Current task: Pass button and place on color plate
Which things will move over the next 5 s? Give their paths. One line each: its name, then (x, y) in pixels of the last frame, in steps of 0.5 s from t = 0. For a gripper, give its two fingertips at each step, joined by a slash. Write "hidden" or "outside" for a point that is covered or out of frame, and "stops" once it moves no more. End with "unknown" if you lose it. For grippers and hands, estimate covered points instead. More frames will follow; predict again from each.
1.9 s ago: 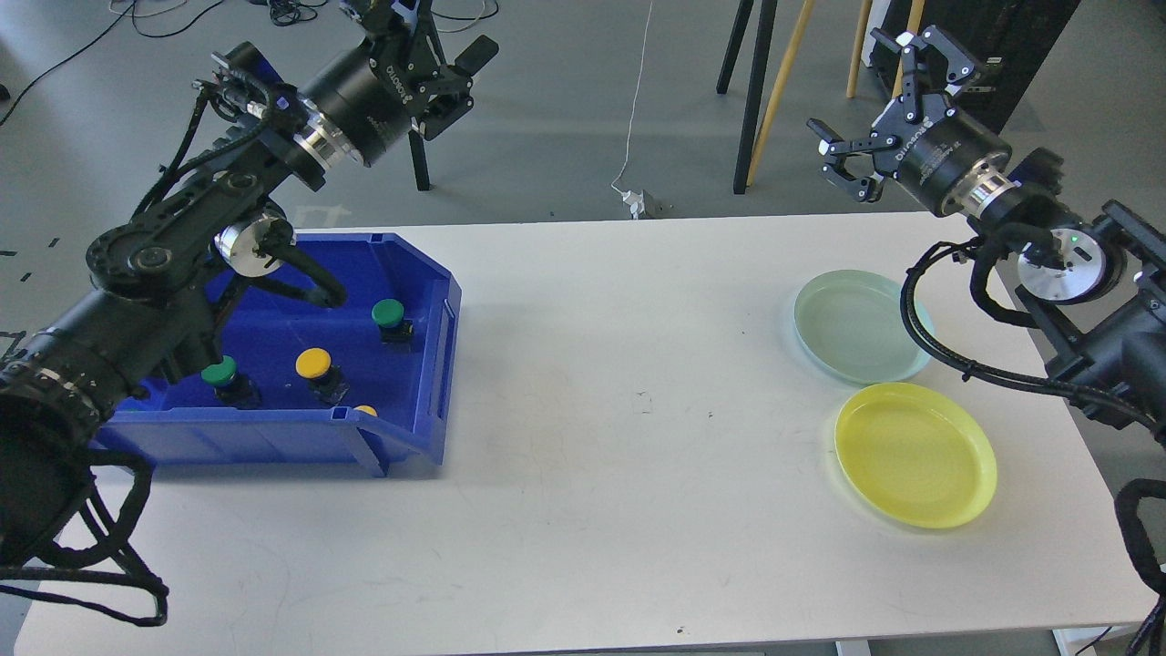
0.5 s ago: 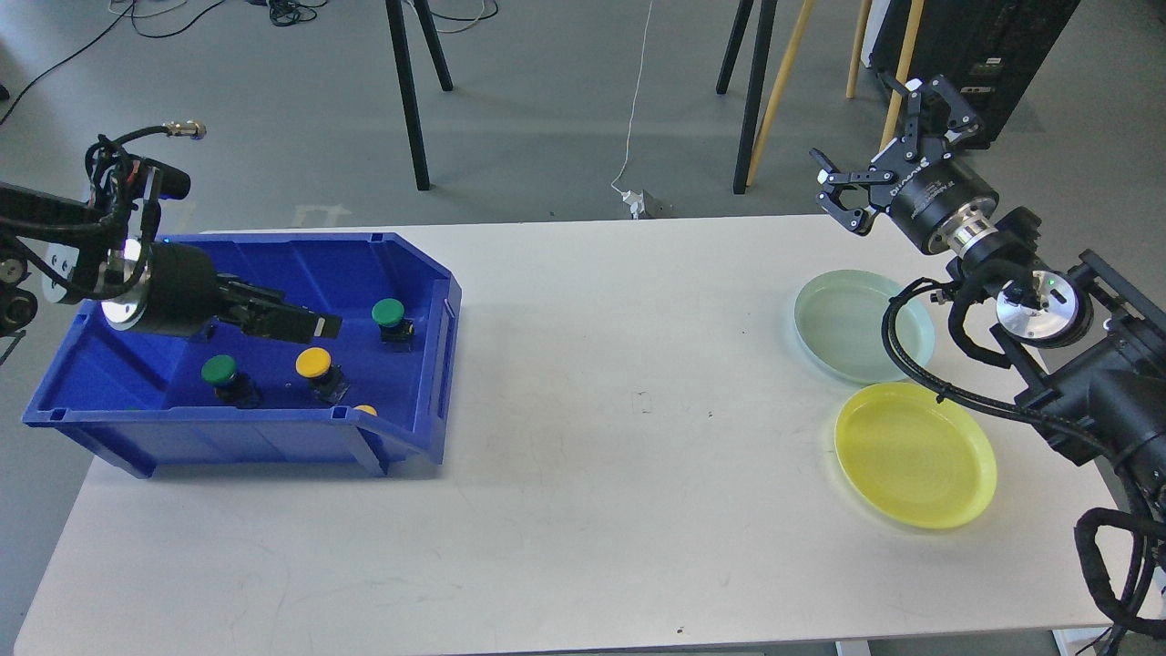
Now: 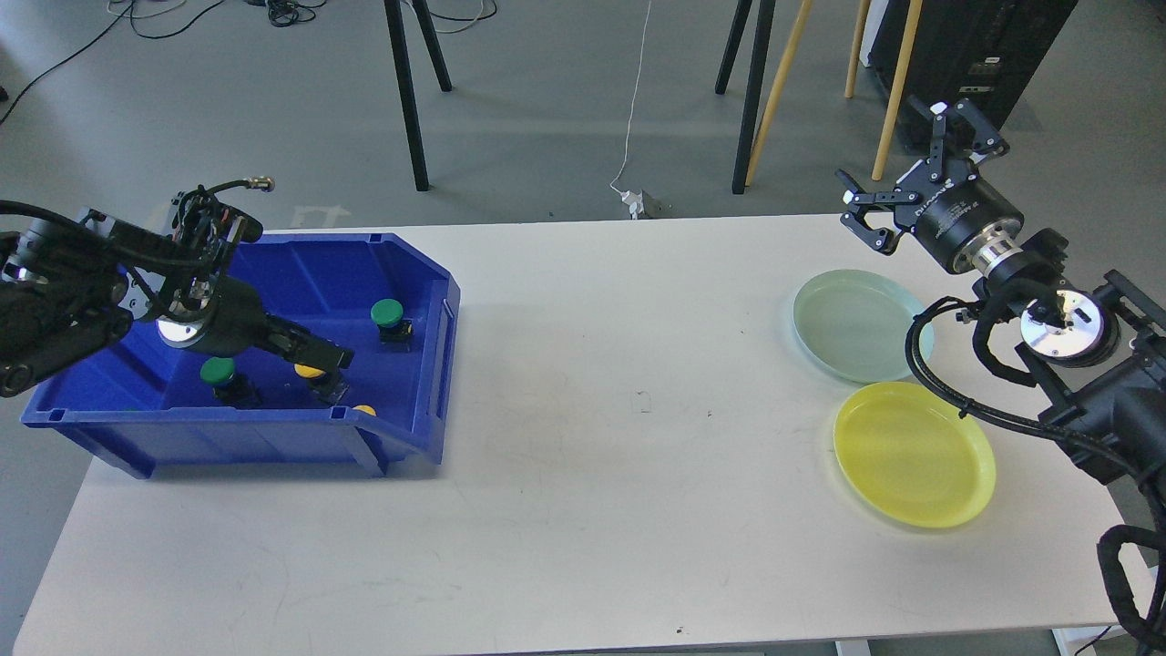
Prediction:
yellow push button: (323, 375) (323, 375) (326, 374) (339, 308) (594, 188) (706, 180) (709, 180) (707, 179) (698, 167) stops
robot's left gripper: (335, 358)/(279, 334) (332, 368)/(275, 346) (328, 372)/(308, 364) (319, 327)/(315, 326) (582, 162)/(581, 166) (685, 180)/(683, 186) (687, 178)/(685, 184) (684, 177)/(682, 183) (674, 161)/(672, 167) (674, 160)/(672, 167) (671, 137)/(662, 201)
robot's right gripper: (910, 100)/(843, 167) (909, 108)/(843, 174) (913, 121)/(847, 186) (923, 128)/(856, 190) (933, 114)/(873, 195) (793, 132)/(753, 220) (737, 128)/(705, 215) (738, 127)/(707, 210) (729, 136)/(701, 219) (689, 151)/(683, 176) (683, 163)/(683, 164)

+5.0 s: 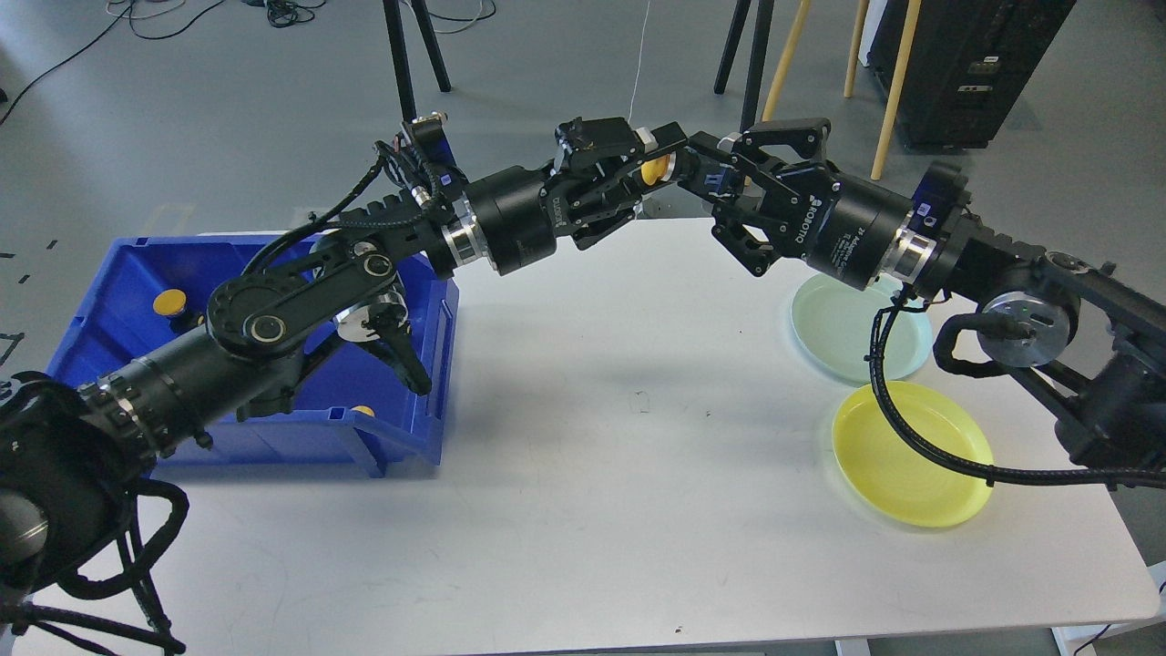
yellow push button: (694, 175) (809, 257) (885, 375) (933, 436) (942, 432) stops
green push button: hidden hidden hidden (230, 383) (230, 383) (230, 383) (231, 383) (238, 374) (243, 371) stops
robot's left gripper: (671, 136)/(662, 201) (621, 102)/(621, 172) (400, 104)/(378, 148) (241, 315)/(177, 284) (255, 355)/(194, 325) (246, 382)/(185, 353) (208, 396)/(205, 394) (236, 400)/(185, 377) (253, 393)/(194, 370) (267, 378)/(208, 358) (261, 362)/(234, 353)
robot's right gripper: (683, 163)/(683, 164) (801, 249)/(801, 249) (921, 406)/(901, 418) (1020, 370)/(935, 399) (1100, 233)/(997, 266) (1092, 244)/(991, 277) (1091, 257)/(991, 289) (1089, 271)/(990, 303) (1088, 279)/(990, 311) stops

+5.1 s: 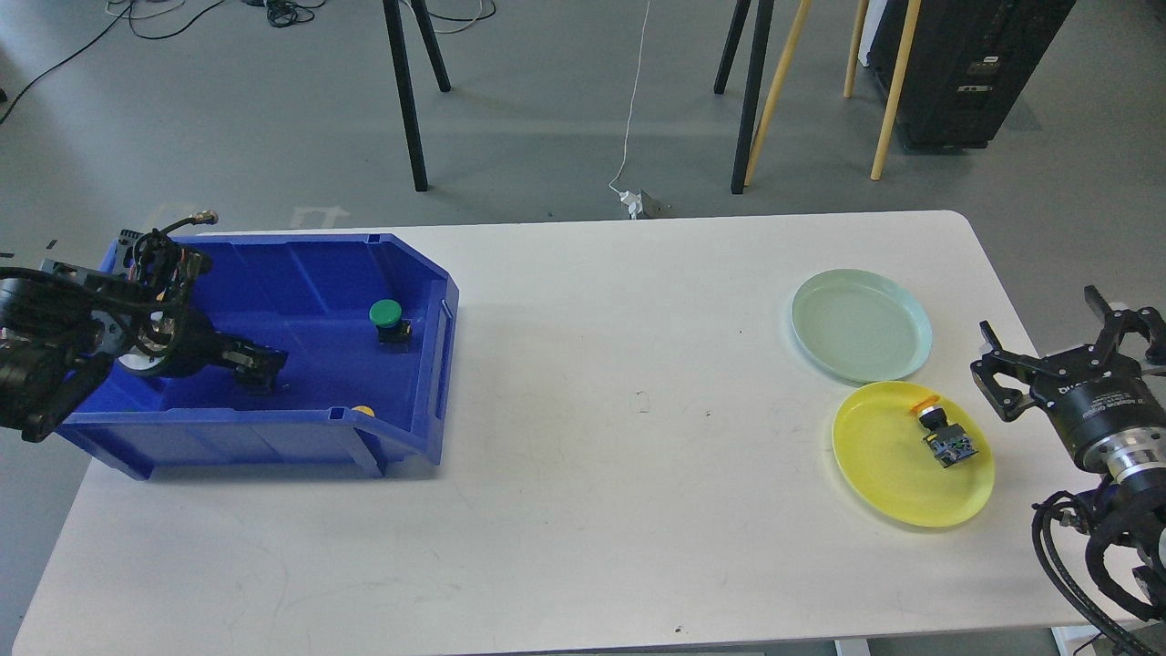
green push button: (251, 366) (253, 348) (366, 167) (669, 135) (693, 167) (716, 199) (717, 197) (716, 195) (714, 192) (714, 185) (746, 182)
robot's left gripper: (255, 357)/(245, 354) (257, 333)/(255, 332) (339, 151)/(337, 152) (648, 109)/(647, 111) (707, 189)/(705, 191) (702, 184)/(700, 186) (695, 173)/(694, 175) (694, 170)/(693, 173) (692, 170)/(690, 173) (692, 169)/(690, 172) (695, 136)/(671, 191)
robot's right gripper: (1087, 289)/(989, 320) (1089, 296)/(991, 326) (1090, 291)/(992, 323) (1111, 212)/(1022, 283) (948, 221)/(903, 302) (830, 159)/(797, 248) (767, 161)/(744, 244) (752, 152)/(731, 220) (747, 154)/(729, 213) (724, 176)/(721, 183) (739, 177)/(739, 178)

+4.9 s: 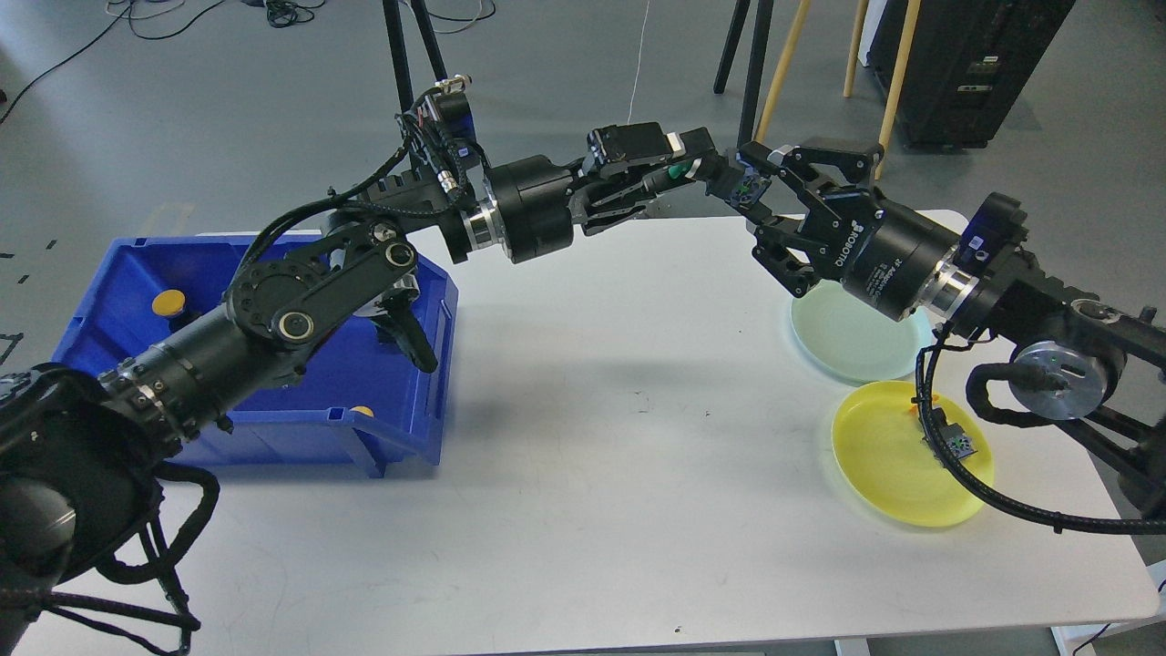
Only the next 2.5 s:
green push button: (720, 179) (866, 198) (1011, 218) (954, 301) (906, 334) (897, 336)
robot's left gripper: (694, 147)/(668, 196) (685, 122)/(667, 182) (667, 118)/(655, 183) (667, 121)/(655, 185) (667, 121)/(655, 185) (593, 51)/(603, 129)
robot's right gripper: (732, 173)/(732, 173) (839, 155)/(839, 155) (1033, 221)/(1032, 221) (985, 324)/(984, 324) (937, 310)/(877, 353) (950, 191)/(882, 245)

